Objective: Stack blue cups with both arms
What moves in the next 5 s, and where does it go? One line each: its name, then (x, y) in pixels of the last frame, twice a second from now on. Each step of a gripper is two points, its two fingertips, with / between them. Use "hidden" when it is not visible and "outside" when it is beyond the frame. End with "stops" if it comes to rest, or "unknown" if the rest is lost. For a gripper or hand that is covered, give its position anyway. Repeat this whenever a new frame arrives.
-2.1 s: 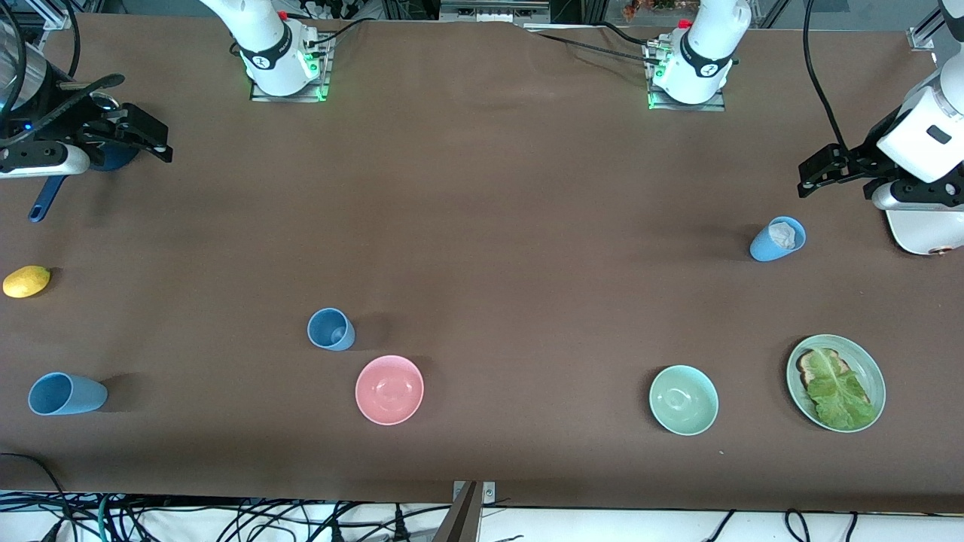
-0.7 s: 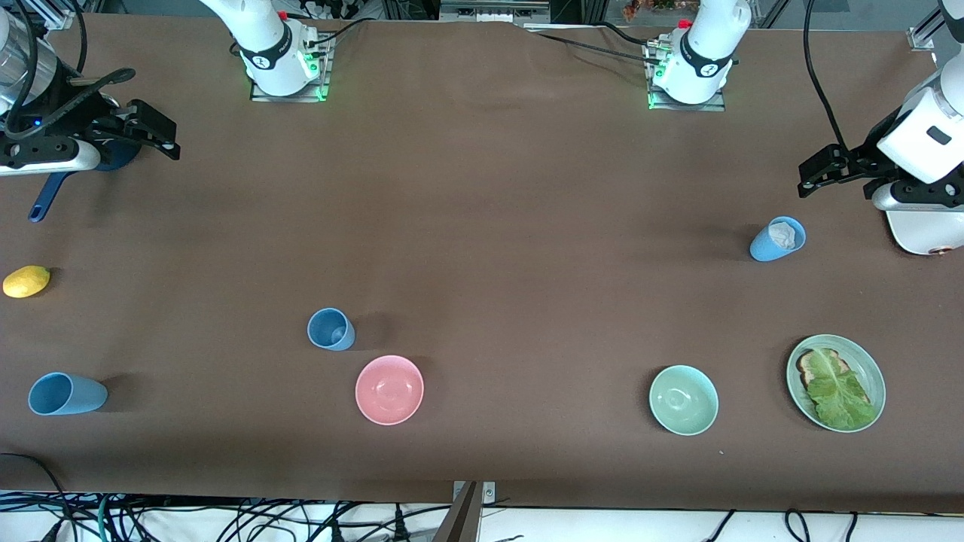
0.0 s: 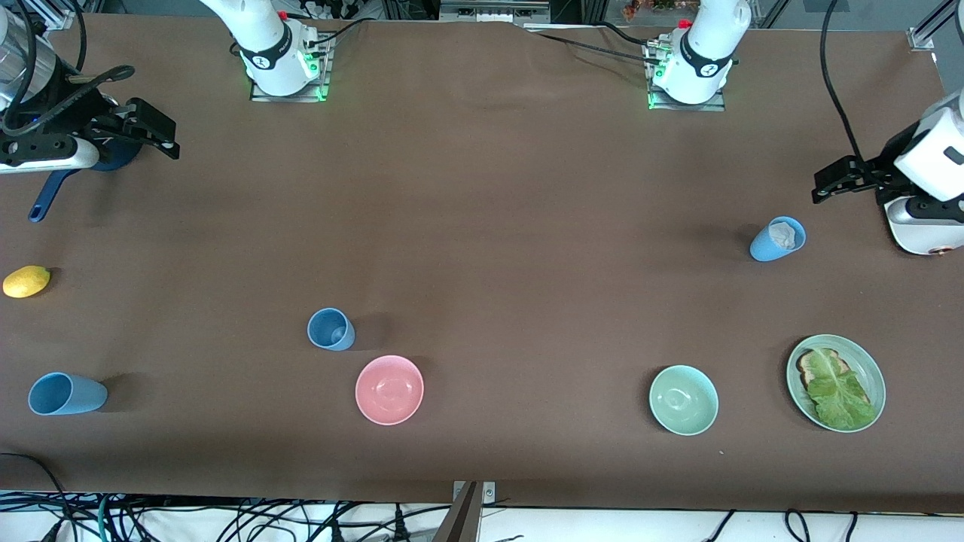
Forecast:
light blue cup with whitish interior: (777, 239) (777, 239) (777, 239) (777, 239) (776, 237) (774, 233) (758, 236) (725, 243) (627, 251) (529, 259) (508, 260)
robot's left gripper: (816, 197)/(875, 198) (850, 206)/(905, 210) (826, 222)/(875, 227) (796, 234)/(840, 238) (779, 231)/(818, 236) (784, 233)/(793, 235) (791, 235)/(794, 235) (736, 246)/(739, 246) (595, 238)/(597, 238) (530, 258)/(533, 258) (514, 262)/(528, 262)

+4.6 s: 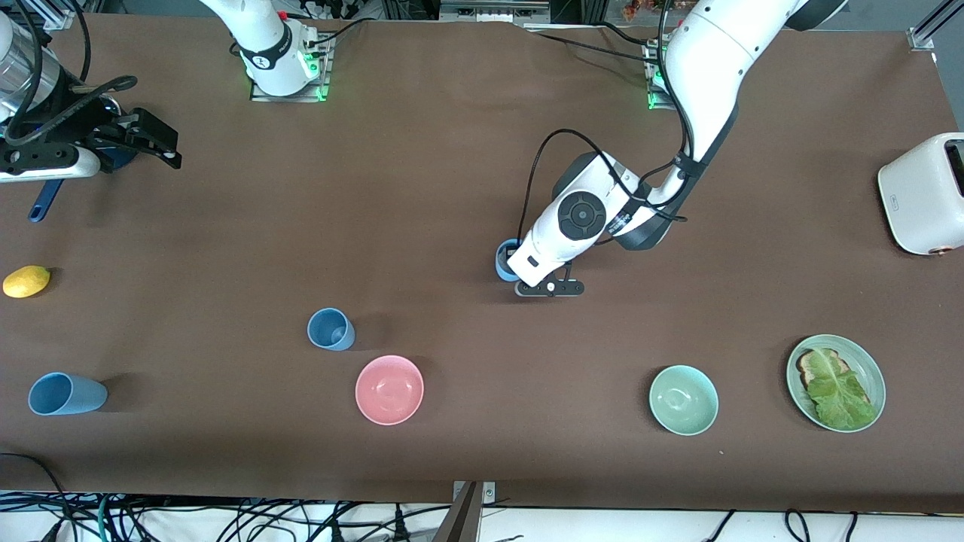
blue cup: (330, 328) (330, 328) (330, 328) (330, 328) (330, 328) (330, 328) (330, 328) (330, 328) (333, 326) (369, 306) (405, 285)
robot's left gripper: (526, 261)/(529, 261) (510, 262)/(530, 262) (520, 240)/(565, 240) (640, 224)/(692, 227) (763, 207)/(822, 217) (784, 210)/(844, 216) (772, 201)/(829, 203) (781, 201)/(840, 202) (786, 197)/(845, 198) stops
robot's right gripper: (114, 168)/(176, 164) (112, 170)/(174, 168) (133, 185)/(192, 181) (183, 251)/(237, 246) (244, 306)/(292, 299) (265, 335)/(310, 329) (273, 333)/(316, 327) (284, 337)/(323, 332) (304, 335)/(319, 334) (314, 334)/(316, 333) (346, 307)/(348, 307)

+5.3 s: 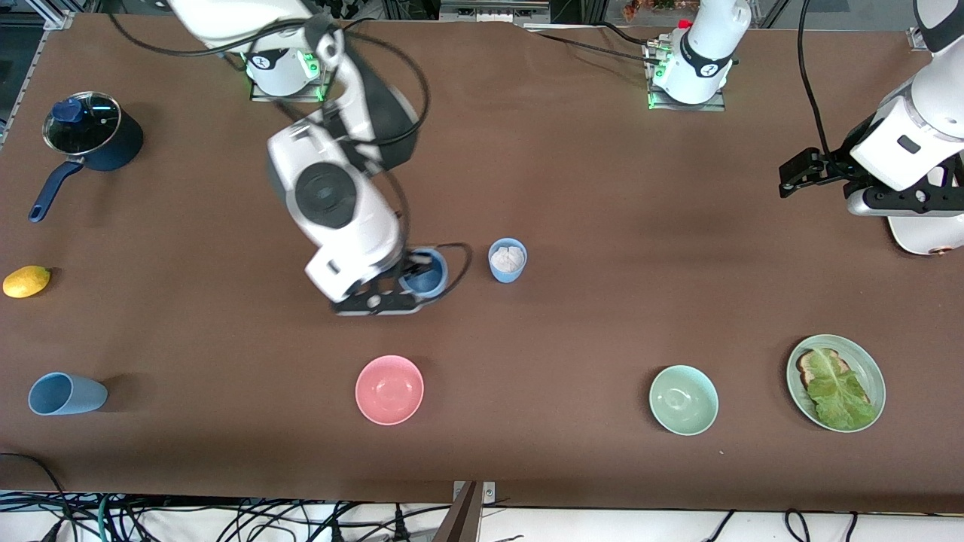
blue cup: (425, 274) (497, 230) (509, 230) (509, 242) (509, 248) stops
robot's right gripper: (405, 273)/(407, 273) (482, 221)/(484, 221) (485, 226)/(487, 226) (488, 233)/(490, 233) (490, 239)/(492, 239) (485, 240)/(490, 241) (465, 242)/(502, 247) (374, 245)/(427, 250) (248, 230)/(308, 226) (129, 166)/(194, 162) (106, 150)/(170, 146)

